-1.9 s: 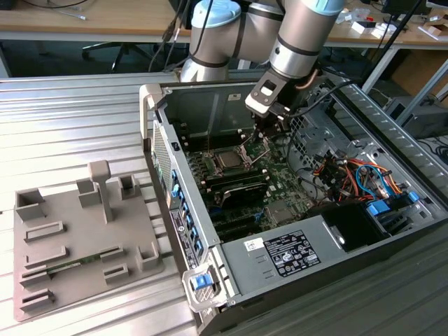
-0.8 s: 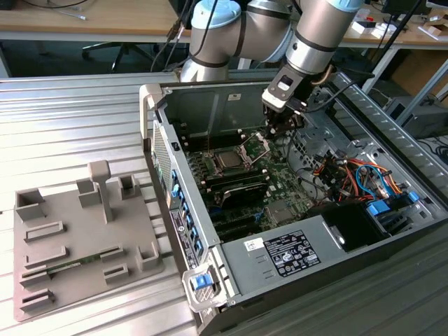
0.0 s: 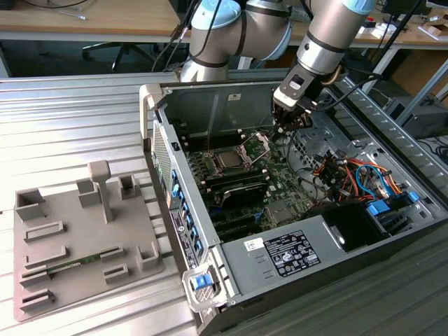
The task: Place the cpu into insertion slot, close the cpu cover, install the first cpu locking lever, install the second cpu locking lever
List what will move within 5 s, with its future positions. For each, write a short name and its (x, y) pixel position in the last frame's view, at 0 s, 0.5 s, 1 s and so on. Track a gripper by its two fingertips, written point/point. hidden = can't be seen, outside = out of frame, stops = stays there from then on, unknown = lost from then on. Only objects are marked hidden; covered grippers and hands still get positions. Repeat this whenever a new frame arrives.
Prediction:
metal CPU socket cover: (255, 148) (255, 148) (255, 148) (254, 147) (253, 146) (250, 146) (246, 146) (242, 147) (238, 150) (234, 153) (231, 156)
gripper: (276, 133)/(276, 132) (276, 134)/(276, 134) (275, 136)/(275, 136) (273, 136)/(273, 136) (269, 137)/(269, 137) (263, 138)/(263, 138) (257, 140)/(256, 139) (251, 141)/(250, 141) (244, 146)/(244, 146) (233, 151)/(233, 151) (227, 156)/(227, 155)

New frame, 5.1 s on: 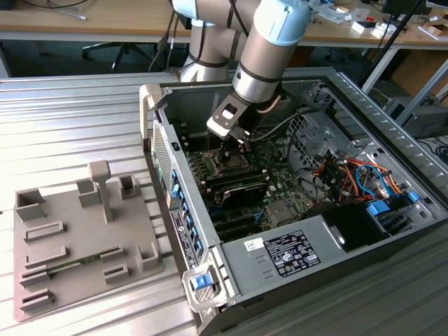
gripper: (227, 156)/(227, 156) (226, 158)/(226, 158) (226, 157)/(226, 157) (233, 155)/(232, 155) (236, 151)/(236, 151) stops

